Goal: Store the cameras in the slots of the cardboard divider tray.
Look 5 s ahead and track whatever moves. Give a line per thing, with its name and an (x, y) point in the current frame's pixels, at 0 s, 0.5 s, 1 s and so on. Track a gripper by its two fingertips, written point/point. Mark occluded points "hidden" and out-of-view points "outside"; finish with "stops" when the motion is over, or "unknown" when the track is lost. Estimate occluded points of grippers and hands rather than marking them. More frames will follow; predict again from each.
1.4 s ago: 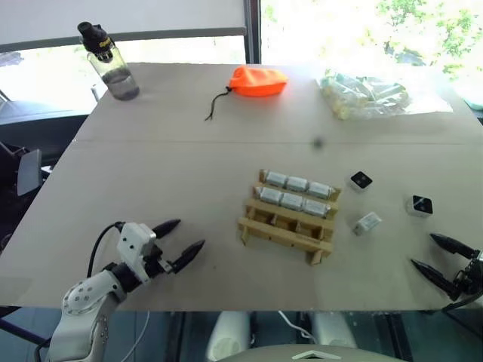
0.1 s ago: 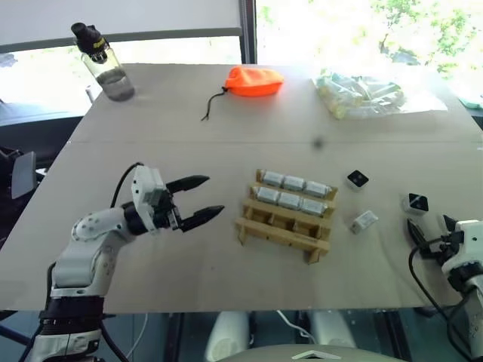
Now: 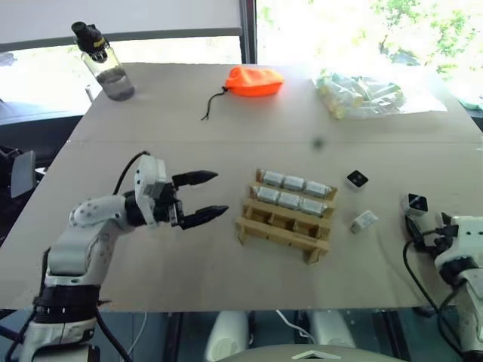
small silver camera with black face: (415, 204) (409, 201) (403, 198) (392, 189) (348, 187) (304, 184) (282, 186) (280, 192) (275, 189) (270, 187) (268, 195)
left gripper: (219, 174)/(229, 207) (227, 173)/(234, 209) (236, 171)/(239, 211) (242, 167)/(245, 210) (258, 166)/(261, 204) (274, 166)/(276, 198) (282, 170)/(282, 195) (283, 179)/(279, 192) (278, 177)/(275, 190) (273, 174)/(270, 189) (271, 184)/(271, 199)
right gripper: (405, 214)/(442, 212) (399, 207)/(431, 206) (392, 200)/(420, 201) (379, 189)/(405, 188) (340, 189)/(353, 180) (301, 188)/(301, 173) (283, 190)/(276, 170) (285, 196)/(273, 170) (328, 238)/(325, 205) (371, 279)/(377, 240) (394, 294)/(402, 253)

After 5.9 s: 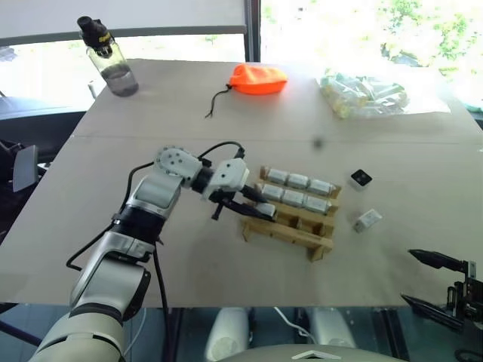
small silver camera with black face: (368, 221) (368, 221) (368, 221) (368, 221) (368, 221) (338, 218) (307, 213) (285, 215) (291, 220) stops
left gripper: (270, 204)/(274, 219) (269, 189)/(266, 219) (244, 193)/(244, 229) (220, 208)/(228, 246) (216, 210)/(225, 252) (214, 203)/(221, 247) (217, 197)/(222, 240) (225, 195)/(229, 236) (224, 191)/(228, 233) stops
right gripper: (400, 294)/(408, 250) (395, 279)/(406, 240) (391, 248)/(397, 212) (382, 235)/(374, 200) (373, 230)/(364, 209) (342, 226)/(342, 209) (311, 222)/(316, 204) (288, 224)/(295, 207) (293, 229)/(300, 212) (291, 227)/(299, 207) (298, 231)/(308, 202)

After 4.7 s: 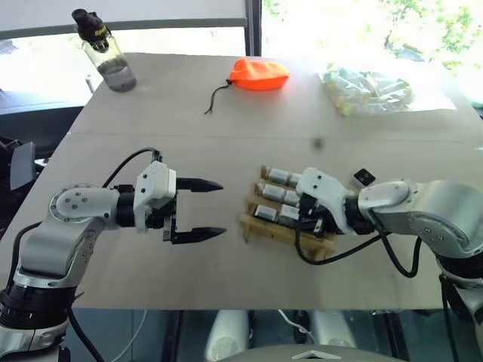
small silver camera with black face: (364, 179) (364, 179) (362, 179) (361, 179) (360, 178) (347, 174) (321, 164) (310, 163) (311, 168) (317, 188) (320, 205)
left gripper: (224, 188)/(227, 230) (226, 187)/(229, 229) (232, 186)/(235, 229) (234, 184)/(237, 227) (236, 175)/(242, 215) (265, 152)/(274, 185) (304, 148)/(312, 174) (306, 151)/(313, 168) (309, 157)/(313, 171) (314, 175)/(317, 193) (315, 193)/(320, 210)
right gripper: (291, 225)/(298, 205) (303, 235)/(315, 199) (350, 194)/(373, 171) (349, 189)/(371, 171) (351, 187)/(368, 172) (344, 184)/(351, 164) (323, 176)/(319, 152) (313, 174)/(308, 148) (323, 190)/(328, 153) (373, 233)/(387, 203) (377, 264)/(387, 229)

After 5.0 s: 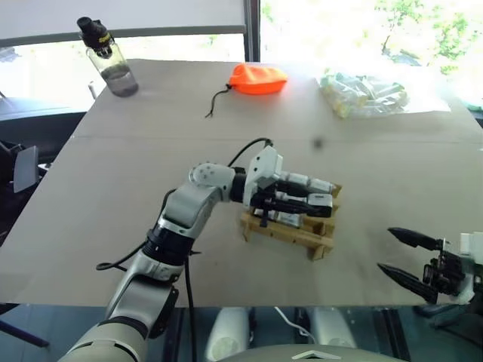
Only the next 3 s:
small silver camera with black face: (320, 205) (316, 210) (315, 215) (315, 220) (312, 225) stops
left gripper: (315, 193)/(320, 210) (313, 199)/(319, 216) (312, 205)/(320, 223) (312, 209)/(320, 227) (309, 214)/(317, 232) (262, 185)/(271, 207) (231, 178)/(242, 201)
right gripper: (377, 264)/(387, 229) (389, 283)/(393, 239) (390, 287)/(394, 244) (392, 286)/(395, 243) (392, 287)/(395, 244) (393, 277)/(398, 236) (390, 266)/(397, 227)

